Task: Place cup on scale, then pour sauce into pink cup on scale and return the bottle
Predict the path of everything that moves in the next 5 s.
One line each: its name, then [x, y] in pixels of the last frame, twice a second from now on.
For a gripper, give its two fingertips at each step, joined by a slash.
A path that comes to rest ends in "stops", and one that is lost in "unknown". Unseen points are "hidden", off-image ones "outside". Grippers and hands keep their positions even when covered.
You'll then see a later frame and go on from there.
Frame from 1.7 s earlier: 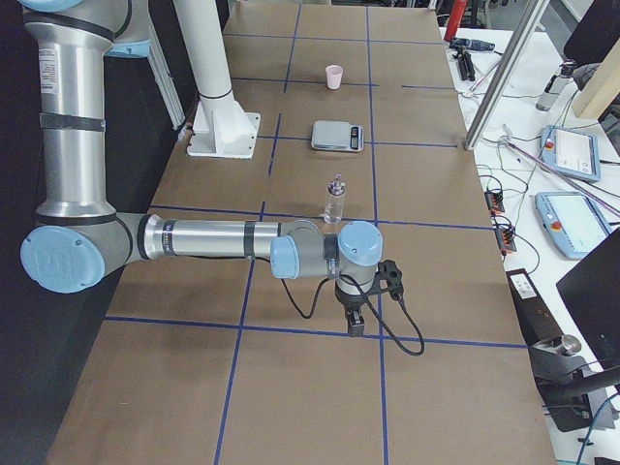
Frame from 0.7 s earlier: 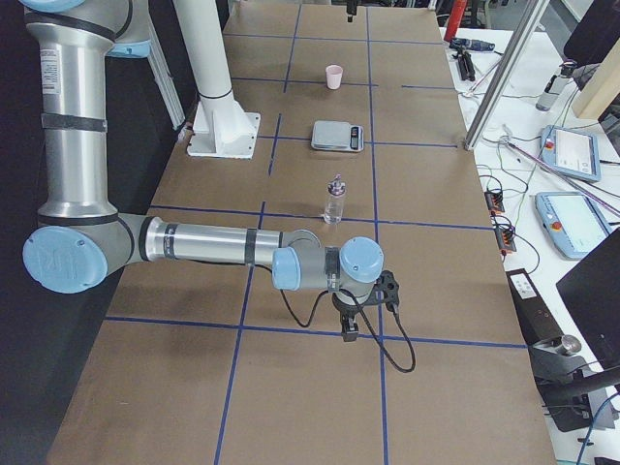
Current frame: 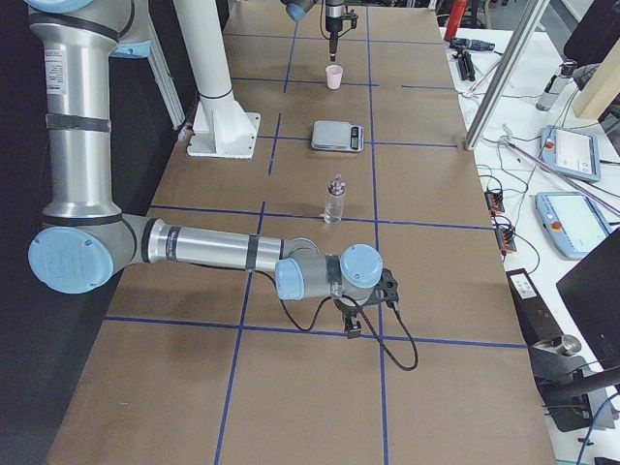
pink cup: [333, 77] [333, 77] [333, 77] [333, 80] [334, 95] [334, 110] [335, 115] [335, 121] stops
robot's left gripper: [334, 55]/[333, 63] [336, 61]/[335, 69] [333, 71]/[332, 75] [334, 72]/[334, 73] [334, 85]/[334, 85] [332, 110]/[332, 110] [333, 118]/[333, 118] [335, 101]/[335, 108] [349, 70]/[350, 78] [356, 61]/[357, 69] [361, 57]/[362, 67]
robot's right gripper: [341, 297]/[348, 329] [340, 296]/[347, 329] [339, 298]/[346, 330] [340, 297]/[347, 329] [340, 293]/[347, 326] [340, 292]/[347, 324] [341, 291]/[348, 324] [343, 275]/[351, 306] [336, 247]/[344, 275] [318, 206]/[326, 230] [317, 185]/[323, 208]

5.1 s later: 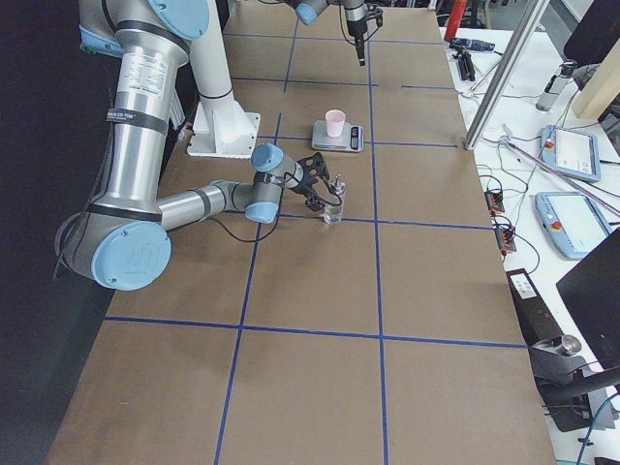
clear glass sauce bottle: [334, 201] [334, 201] [334, 201] [334, 201] [335, 201] [337, 201] [339, 198] [344, 183] [347, 164] [348, 139] [346, 129]
robot's left gripper: [362, 57]/[362, 67] [364, 56]/[364, 66] [368, 49]/[365, 60] [368, 48]/[365, 59] [368, 47]/[365, 59] [368, 47]/[366, 58] [370, 44]/[367, 56] stops
robot's right gripper: [317, 184]/[323, 206] [316, 190]/[321, 211] [322, 190]/[325, 210] [324, 194]/[327, 213] [335, 193]/[337, 213] [339, 196]/[342, 215] [344, 199]/[345, 213] [346, 188]/[348, 200] [353, 166]/[356, 173] [353, 147]/[357, 147] [349, 139]/[356, 135]

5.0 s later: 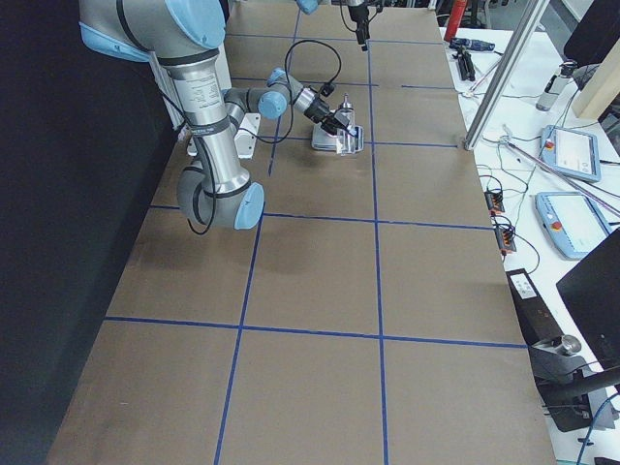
robot's right gripper: [349, 139]/[356, 135] [349, 140]/[356, 131] [350, 141]/[357, 129] [351, 141]/[358, 127] [352, 138]/[359, 123] [354, 136]/[360, 120] stops

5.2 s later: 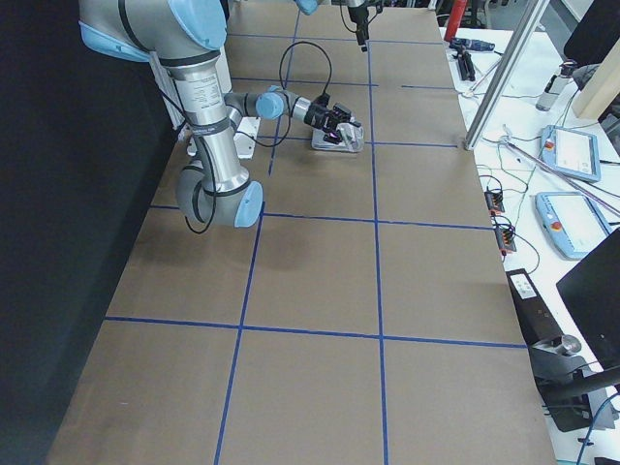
clear glass sauce bottle: [346, 131] [343, 140] [340, 148] [338, 162] [336, 178] [335, 193] [334, 199] stops
robot's left gripper: [366, 41]/[364, 52] [367, 41]/[365, 52] [366, 41]/[364, 52] [366, 41]/[364, 52] [366, 41]/[364, 52] [366, 41]/[364, 52] [366, 41]/[364, 52] [366, 40]/[365, 51] [365, 40]/[363, 51] [365, 34]/[361, 45] [374, 22]/[367, 32]
robot's right gripper: [355, 142]/[361, 127] [348, 140]/[352, 136] [346, 149]/[346, 157] [346, 175]/[344, 187] [345, 190]/[343, 203] [343, 196]/[341, 209] [341, 197]/[338, 213] [338, 193]/[334, 212] [320, 197]/[316, 217] [308, 209]/[305, 228] [316, 244]/[318, 267]

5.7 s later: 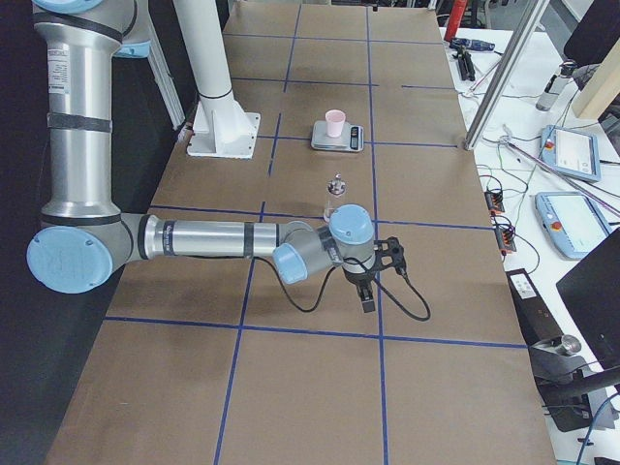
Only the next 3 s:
robot's left gripper: [379, 5]/[374, 13] outside/[373, 1] outside/[360, 4] stops
robot's right gripper: [361, 276]/[369, 306] [375, 272]/[387, 304] [369, 276]/[381, 309] [368, 277]/[380, 309] [359, 284]/[370, 317] stops

